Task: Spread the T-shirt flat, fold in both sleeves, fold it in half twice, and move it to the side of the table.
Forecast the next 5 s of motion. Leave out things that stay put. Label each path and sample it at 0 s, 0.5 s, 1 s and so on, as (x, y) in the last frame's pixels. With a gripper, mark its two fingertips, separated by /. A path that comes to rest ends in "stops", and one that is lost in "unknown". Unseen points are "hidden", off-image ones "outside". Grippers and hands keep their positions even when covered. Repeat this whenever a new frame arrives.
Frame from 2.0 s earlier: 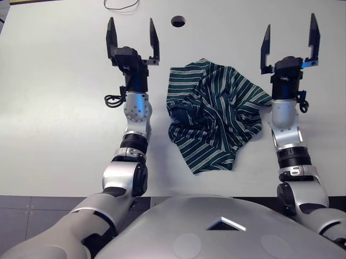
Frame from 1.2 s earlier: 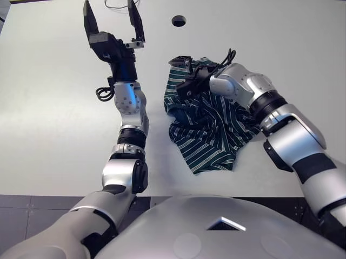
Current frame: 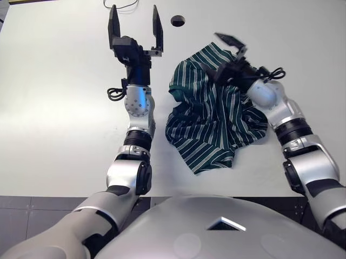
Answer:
green striped T-shirt: (215, 110) (215, 110) (249, 91) (250, 91) (234, 86) (214, 81) (209, 80) (209, 80) (214, 96) (214, 96) (212, 121)
left gripper: (114, 5)/(155, 5) (116, 2)/(157, 2) (112, 3)/(155, 6) (172, 34)/(188, 60) (171, 38)/(179, 66) (156, 35)/(160, 59) (134, 19)/(154, 48) (112, 0)/(152, 36) (124, 22)/(156, 56) (138, 41)/(162, 75) (106, 30)/(136, 62)
right gripper: (214, 33)/(201, 64) (188, 48)/(189, 73) (289, 35)/(271, 45) outside outside (307, 1)/(269, 33) (282, 49)/(258, 77) (251, 109)/(245, 131) (268, 119)/(265, 142) (217, 121)/(218, 142) (194, 156)/(202, 171)

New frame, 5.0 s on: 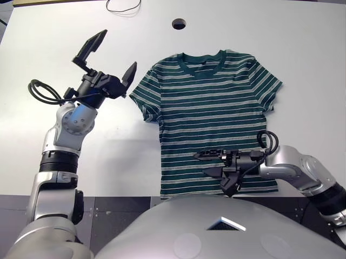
left gripper: (106, 30)/(136, 62) (112, 84)/(119, 110) (131, 74)/(134, 99) (137, 76)/(138, 95) (138, 81)/(139, 92) (140, 86)/(140, 90) (162, 71)/(163, 74) (182, 71)/(184, 79) (165, 30)/(177, 48) (146, 9)/(165, 28) (130, 0)/(152, 16)
right gripper: (194, 156)/(202, 171) (232, 20)/(202, 71) (251, 10)/(218, 58) (255, 12)/(223, 58) (256, 17)/(224, 61) (257, 23)/(225, 64) (290, 28)/(255, 59) (332, 44)/(301, 65) (297, 72)/(289, 94) (275, 58)/(274, 83) (274, 74)/(272, 84)

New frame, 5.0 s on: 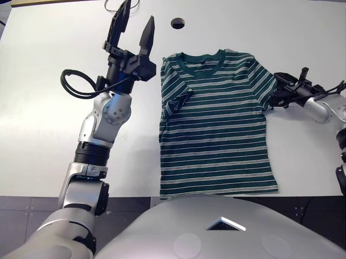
green striped T-shirt: (216, 122) (216, 122) (213, 124) (212, 125) (212, 126) (211, 127) (211, 127) (211, 127) (211, 125) (209, 101) (210, 88)
left gripper: (130, 0)/(152, 16) (115, 0)/(142, 12) (118, 8)/(142, 23) (129, 54)/(144, 69) (141, 109)/(147, 125) (153, 164)/(150, 180) (172, 170)/(167, 186) (175, 185)/(172, 192) (174, 176)/(172, 179) (170, 114)/(171, 117) (162, 74)/(164, 77)
right gripper: (274, 74)/(272, 84) (276, 72)/(276, 76) (250, 68)/(250, 72) (252, 92)/(254, 99) (260, 123)/(265, 135) (268, 155)/(277, 170) (257, 160)/(267, 176) (255, 173)/(261, 182) (256, 176)/(259, 179) (261, 94)/(261, 98) (259, 53)/(257, 56)

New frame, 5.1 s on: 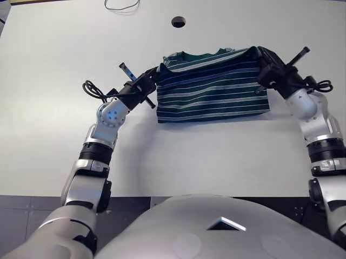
green striped T-shirt: (211, 86) (211, 84) (210, 85) (207, 88) (198, 102) (190, 117) (193, 113) (199, 104) (205, 96) (207, 94) (206, 93)
left gripper: (161, 67)/(163, 70) (158, 49)/(162, 55) (136, 34)/(154, 50) (91, 25)/(123, 36) (88, 22)/(123, 34) (86, 18)/(122, 31) (108, 41)/(134, 56) (136, 70)/(149, 87) (164, 99)/(164, 118) (187, 115)/(181, 134) (187, 115)/(183, 129)
right gripper: (258, 47)/(256, 50) (255, 43)/(250, 50) (260, 35)/(248, 55) (250, 77)/(244, 97) (220, 66)/(218, 89) (190, 56)/(191, 82) (203, 65)/(205, 91) (227, 79)/(228, 104) (251, 94)/(252, 117) (240, 97)/(243, 119) (226, 102)/(233, 118)

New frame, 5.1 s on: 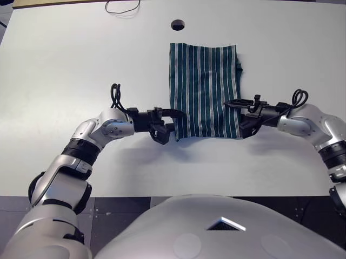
green striped T-shirt: (206, 92) (205, 93) (206, 88) (207, 80) (207, 71) (207, 70) (230, 64) (252, 59) (275, 54) (335, 80) (333, 80)
left gripper: (185, 114)/(182, 127) (183, 120)/(180, 124) (182, 98)/(181, 102) (179, 74)/(180, 78) (175, 59)/(176, 63) (168, 36)/(181, 54) (147, 34)/(164, 45) (126, 32)/(147, 37) (104, 30)/(130, 29) (114, 40)/(140, 39) (124, 45)/(156, 46)
right gripper: (224, 104)/(231, 118) (225, 110)/(229, 115) (228, 101)/(230, 105) (232, 79)/(233, 83) (237, 52)/(236, 56) (241, 36)/(236, 56) (263, 39)/(256, 55) (284, 42)/(276, 54) (305, 46)/(296, 54) outside (257, 44)/(232, 49)

